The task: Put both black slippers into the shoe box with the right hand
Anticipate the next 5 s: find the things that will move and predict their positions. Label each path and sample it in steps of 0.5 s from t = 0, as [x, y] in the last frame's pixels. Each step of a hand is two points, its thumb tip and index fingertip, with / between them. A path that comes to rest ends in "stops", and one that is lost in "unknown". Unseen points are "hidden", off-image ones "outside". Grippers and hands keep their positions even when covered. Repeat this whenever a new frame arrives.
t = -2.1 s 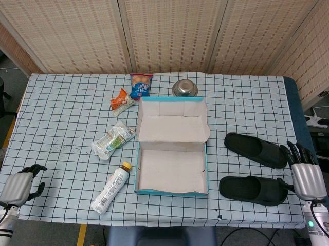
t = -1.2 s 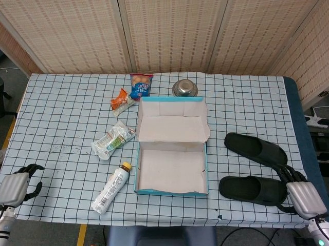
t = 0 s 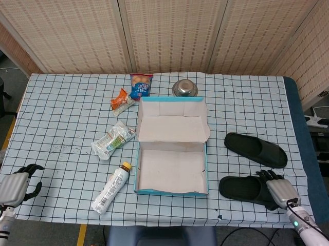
black slipper: [253, 190] [253, 192] [262, 180] [244, 169] [200, 166] [174, 171] [171, 177] [174, 180] [177, 182] stops
teal shoe box: [172, 147] [172, 147] [172, 147] [172, 147] [172, 147] [172, 147] [174, 148] [176, 149] [177, 152] stops
right robot hand: [266, 206]/[257, 173] [265, 203]/[255, 177] [275, 195]/[267, 167] [261, 184]/[250, 153] [217, 178]/[205, 148] [191, 181]/[178, 153] [188, 185]/[175, 158] [189, 186]/[177, 161] [198, 180]/[176, 153] [227, 175]/[214, 138] [256, 172]/[254, 136]

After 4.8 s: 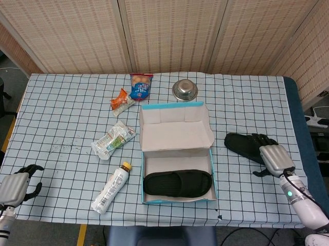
black slipper: [178, 184] [178, 184] [178, 184] [178, 184] [178, 184] [178, 184] [178, 184] [180, 186] [186, 186] [188, 186] [190, 187]
black slipper: [256, 150] [256, 150] [256, 150] [256, 149] [250, 141] [212, 147] [184, 156] [176, 162] [183, 162] stops
teal shoe box: [177, 153] [177, 153] [177, 153] [177, 153] [177, 153] [177, 153] [177, 153] [178, 153] [183, 150] [187, 150] [186, 150]
right robot hand: [253, 173]/[252, 135] [260, 171]/[257, 139] [259, 167]/[259, 136] [261, 164]/[259, 137] [257, 158]/[254, 129] [223, 163]/[215, 133] [197, 171]/[184, 143] [189, 176]/[175, 151] [196, 175]/[182, 151] [201, 174]/[187, 149] [206, 175]/[187, 145]

